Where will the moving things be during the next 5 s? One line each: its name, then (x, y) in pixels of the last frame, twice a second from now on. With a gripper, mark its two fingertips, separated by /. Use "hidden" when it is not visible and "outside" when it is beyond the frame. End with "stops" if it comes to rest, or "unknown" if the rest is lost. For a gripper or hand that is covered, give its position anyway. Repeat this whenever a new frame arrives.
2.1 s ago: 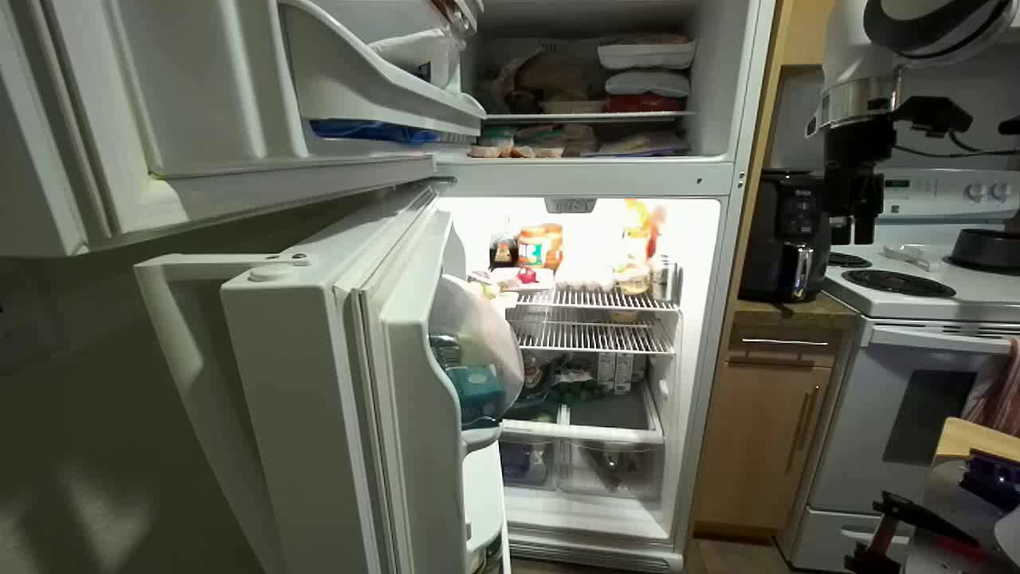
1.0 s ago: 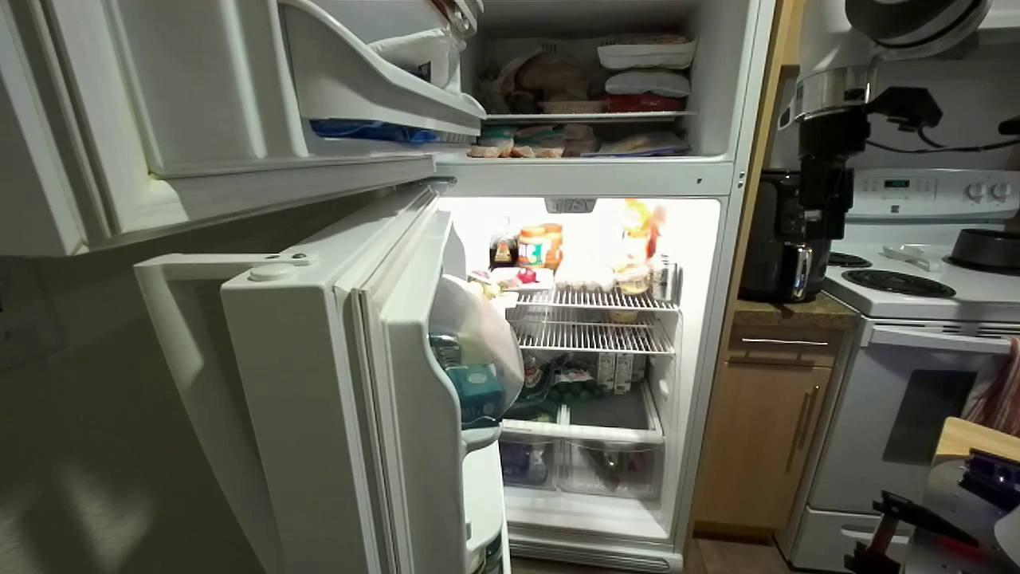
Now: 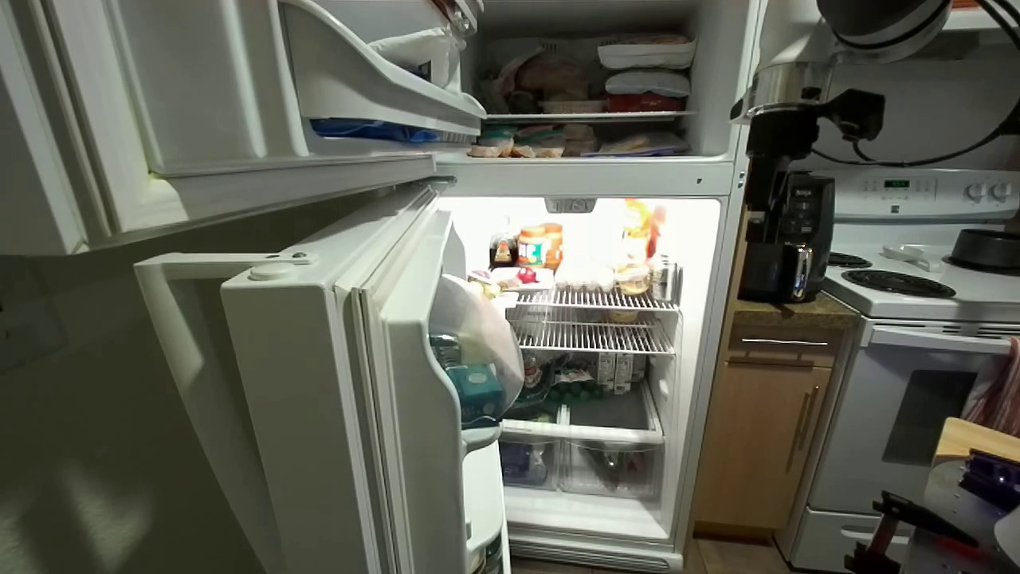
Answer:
gripper: (768, 244)/(755, 244) (716, 241)/(707, 243) (685, 226)/(677, 227) (679, 201)/(671, 196) (679, 201)/(672, 196) (679, 201)/(672, 196) (667, 190)/(659, 183) (631, 168)/(620, 159) (600, 130)/(584, 116) (601, 89)/(584, 68) (589, 69)/(569, 44)

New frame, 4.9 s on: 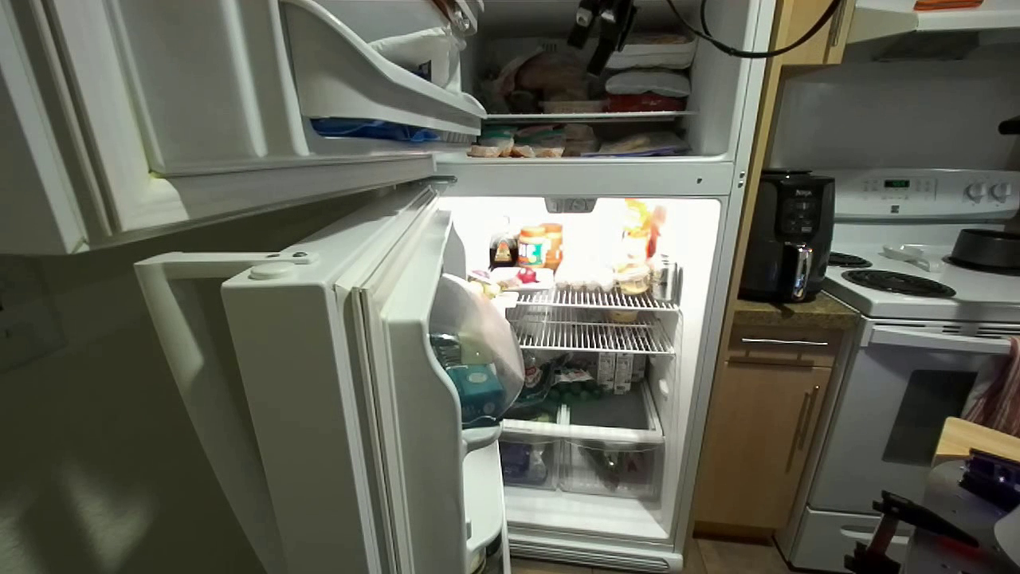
gripper: (592, 75)/(573, 51) (583, 53)/(562, 23) (589, 39)/(566, 6) (589, 32)/outside (581, 30)/outside (583, 14)/outside outside outside outside outside outside

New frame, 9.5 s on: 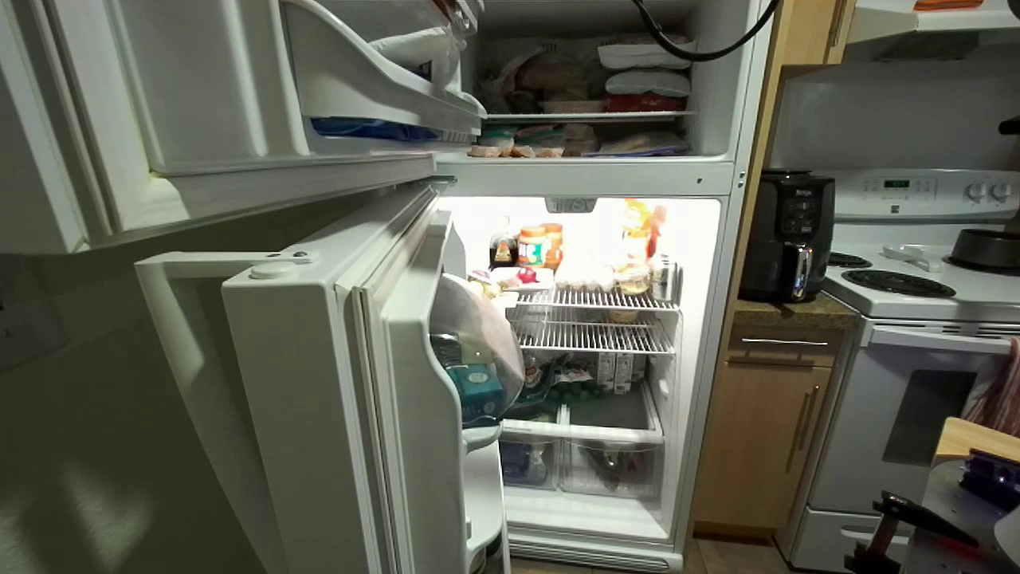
white freezer door: (226, 105) (228, 105) (229, 105) (228, 105) (228, 105) (234, 105) (260, 106) (302, 107) (344, 108) (329, 108) (314, 108)

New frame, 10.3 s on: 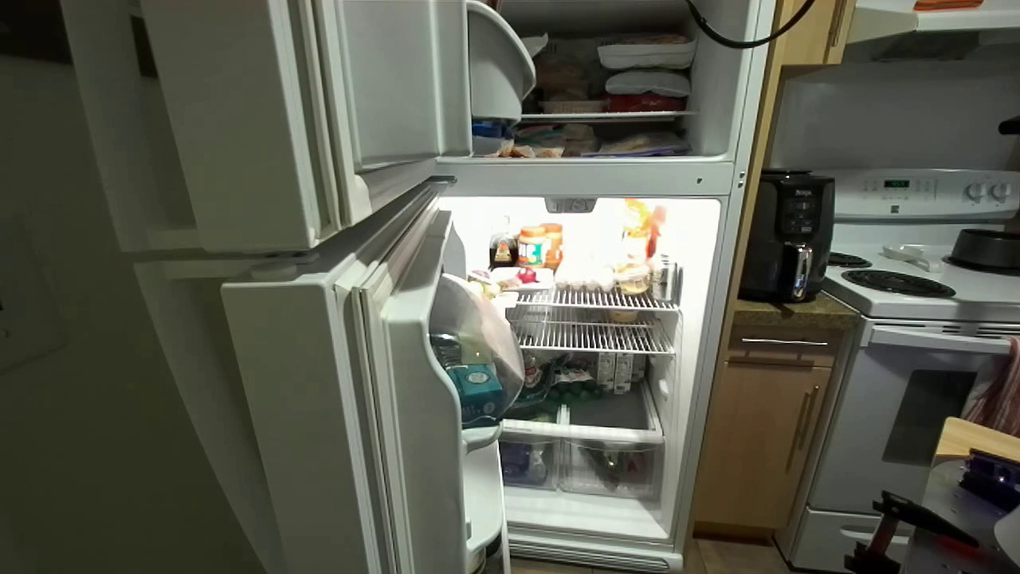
white freezer door: (303, 108) (303, 108) (303, 108) (304, 108) (316, 108) (325, 108) (354, 108) (392, 108) (420, 108) (415, 108) (410, 108)
gripper: outside outside (538, 2)/outside (540, 3)/outside (546, 3)/outside (550, 3)/outside (554, 8)/outside (583, 9)/outside (607, 14)/outside (593, 1)/outside outside

